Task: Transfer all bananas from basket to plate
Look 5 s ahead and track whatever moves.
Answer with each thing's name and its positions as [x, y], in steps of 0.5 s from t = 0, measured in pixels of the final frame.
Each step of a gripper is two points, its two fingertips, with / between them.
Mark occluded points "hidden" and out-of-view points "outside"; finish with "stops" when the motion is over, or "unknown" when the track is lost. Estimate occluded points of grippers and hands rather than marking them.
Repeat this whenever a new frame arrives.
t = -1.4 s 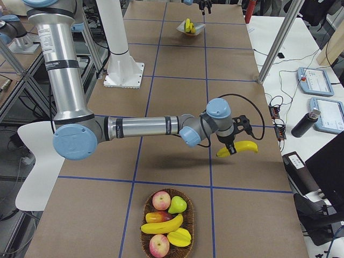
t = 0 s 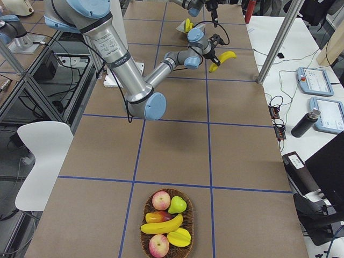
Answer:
yellow banana: [222, 60] [218, 52] [214, 44] [210, 37] [209, 39] [207, 42] [206, 45] [207, 34] [208, 22] [208, 14] [204, 16]
robot's left gripper: [216, 28]/[216, 25] [214, 36]/[216, 31] [212, 37]/[215, 30] [211, 40]/[214, 33] [212, 39]/[213, 35] [212, 39]/[213, 35] [213, 38]/[214, 35] [214, 33]/[215, 30] [212, 20]/[213, 18] [211, 13]/[211, 12] [205, 15]/[205, 15]
robot's right gripper: [216, 62]/[219, 65] [211, 48]/[214, 51] [206, 41]/[209, 45] [203, 38]/[206, 42] [203, 37]/[206, 41] [205, 34]/[210, 43] [212, 40]/[217, 52] [225, 51]/[230, 64] [233, 72]/[240, 84] [236, 91]/[245, 104] [235, 95]/[244, 108]

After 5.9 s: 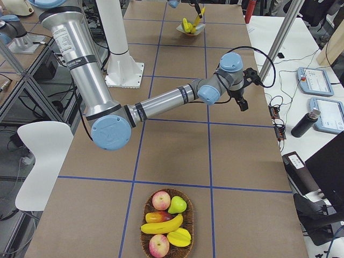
yellow banana: [198, 18] [197, 22] [195, 26] stops
robot's right gripper: [233, 96]/[243, 109] [234, 96]/[243, 109] [234, 98]/[243, 110] [227, 120]/[237, 134] [205, 165]/[217, 181] [179, 197]/[188, 216] [164, 208]/[171, 228] [168, 212]/[176, 232] [165, 217]/[172, 237] [167, 216]/[172, 235] [167, 215]/[172, 234]

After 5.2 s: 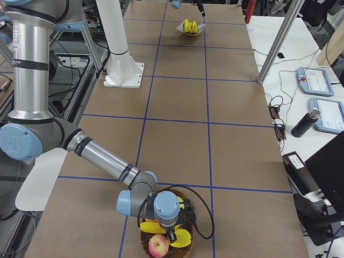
yellow banana: [162, 226] [164, 227] [169, 224] [182, 213] [196, 188] [213, 146] [224, 108] [218, 79] [212, 52] [211, 44] [210, 36]
robot's left gripper: [204, 17]/[203, 18] [204, 17]/[204, 18] [204, 17]/[204, 18] [204, 17]/[203, 18] [204, 18]/[204, 18] [205, 18]/[205, 19] [208, 20]/[208, 20] [210, 23]/[211, 21] [212, 27]/[214, 23] stops
robot's right gripper: [167, 217]/[172, 235] [168, 222]/[171, 233] [174, 218]/[178, 228] [183, 210]/[187, 219] [205, 190]/[209, 199] [227, 147]/[231, 154] [227, 104]/[230, 110] [218, 75]/[219, 81] [212, 49]/[212, 55] [210, 37]/[210, 43] [213, 31]/[212, 38]

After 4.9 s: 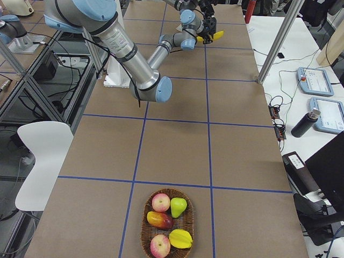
yellow banana: [210, 37] [211, 33] [211, 30] [208, 30] [206, 29] [203, 29] [202, 29] [201, 29] [200, 31] [199, 30] [197, 23]
robot's left gripper: [210, 29]/[213, 23] [204, 30]/[205, 24] [196, 36]/[195, 30] [194, 37]/[192, 31] [193, 37]/[192, 31] [192, 36]/[191, 31] [192, 36]/[190, 31] [192, 35]/[190, 32] [192, 36]/[191, 33] [190, 37]/[189, 34] [191, 28]/[190, 26]
robot's right gripper: [213, 33]/[212, 39] [212, 29]/[212, 35] [212, 29]/[211, 35] [209, 28]/[209, 35] [205, 28]/[205, 34] [202, 28]/[202, 34] [201, 29]/[201, 35] [200, 28]/[201, 34] [202, 23]/[202, 35] [206, 28]/[206, 42] [213, 47]/[214, 60]

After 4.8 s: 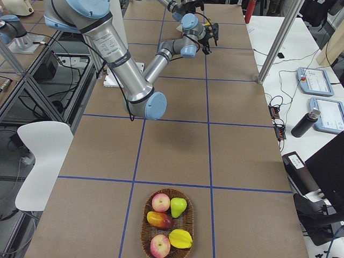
yellow banana: [200, 26] [194, 18] [189, 11] [191, 7] [194, 3] [197, 1] [199, 1] [194, 6] [186, 14] [184, 18] [183, 21]
robot's left gripper: [191, 32]/[191, 30] [190, 21]/[187, 20] [183, 17]/[180, 16] [179, 16]/[176, 16] [186, 11]/[184, 10] [197, 2]/[195, 3] [198, 1]/[195, 3] [188, 12]/[184, 13] [183, 19]/[179, 19] [182, 22]/[178, 22] [183, 23]/[177, 23]
robot's right gripper: [210, 38]/[210, 52] [217, 58]/[219, 71] [221, 79]/[225, 92] [220, 88]/[225, 101] stops

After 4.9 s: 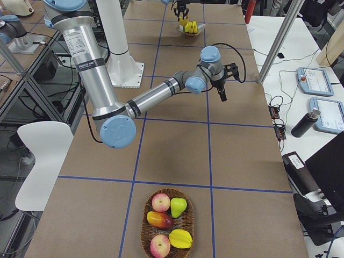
robot's left gripper: [182, 23]/[178, 23] [185, 23]/[178, 23] [192, 19]/[185, 21] [200, 7]/[196, 10] [202, 1]/[199, 5] outside outside outside outside outside outside
robot's right gripper: [220, 87]/[224, 100] [220, 88]/[224, 101] [220, 90]/[224, 102] [219, 92]/[223, 105] [223, 103]/[228, 116] [214, 111]/[220, 124] [201, 125]/[206, 140] [192, 136]/[195, 152] [186, 145]/[189, 161] [181, 150]/[183, 167] [179, 152]/[180, 169]

